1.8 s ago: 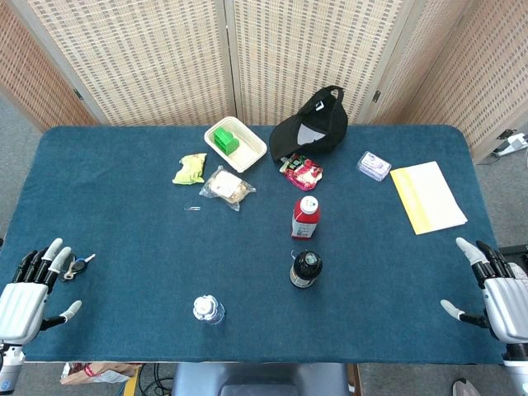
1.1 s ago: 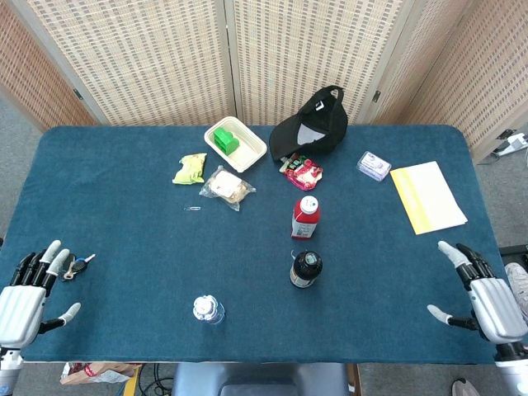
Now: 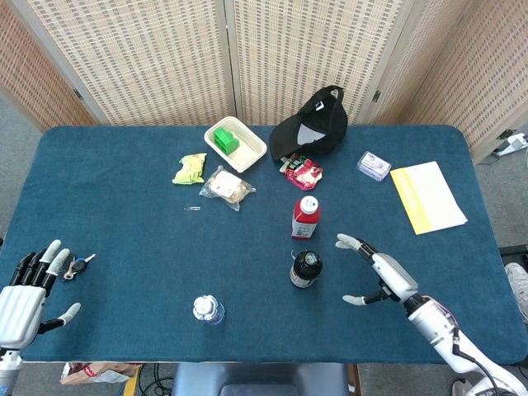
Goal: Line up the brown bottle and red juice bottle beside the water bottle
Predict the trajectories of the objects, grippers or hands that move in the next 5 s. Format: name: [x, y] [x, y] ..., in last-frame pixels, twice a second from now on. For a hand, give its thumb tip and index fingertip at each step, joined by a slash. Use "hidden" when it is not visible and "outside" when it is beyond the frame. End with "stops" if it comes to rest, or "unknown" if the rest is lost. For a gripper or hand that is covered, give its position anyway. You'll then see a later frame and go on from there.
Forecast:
brown bottle with black cap: [306, 269] [306, 269] [306, 268] [303, 267] [297, 270] [279, 286] [264, 300] [261, 305] stops
left robot hand: [79, 304]/[68, 249] [72, 305]/[60, 251] [66, 306]/[52, 251] [61, 305]/[46, 251] [61, 305]/[45, 250] [60, 305]/[44, 250] [58, 305]/[42, 250] [59, 305]/[43, 251] [63, 303]/[48, 249] [63, 304]/[47, 250] [67, 304]/[53, 250]
right robot hand: [343, 298]/[338, 235] [322, 294]/[314, 236] [306, 287]/[296, 242] [299, 279]/[291, 251] [294, 282]/[286, 255] [277, 300]/[266, 272] [262, 316]/[248, 289] [259, 323]/[244, 296] [266, 329]/[239, 285] [290, 312]/[266, 262] [312, 277]/[302, 218]

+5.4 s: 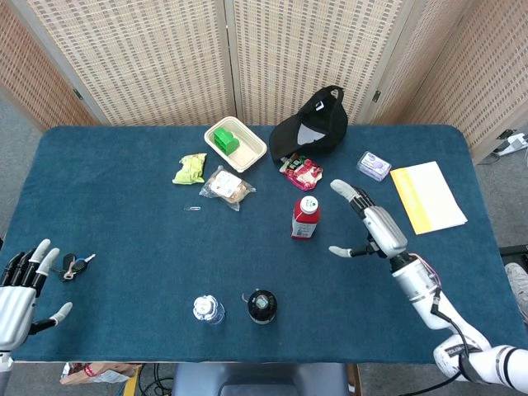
red juice bottle: [305, 219] [305, 219] [305, 219] [305, 220] [305, 232] [313, 266] [316, 296] [317, 301] [318, 304] [320, 309] [321, 308]
right robot hand: [329, 248]/[332, 183] [317, 237]/[321, 178] [306, 238]/[308, 186] [302, 234]/[299, 196] [304, 243]/[297, 213] [313, 279]/[300, 249] [317, 311]/[301, 281] [319, 317]/[302, 287] [320, 320]/[304, 291] [327, 323]/[305, 271] [354, 301]/[339, 244]

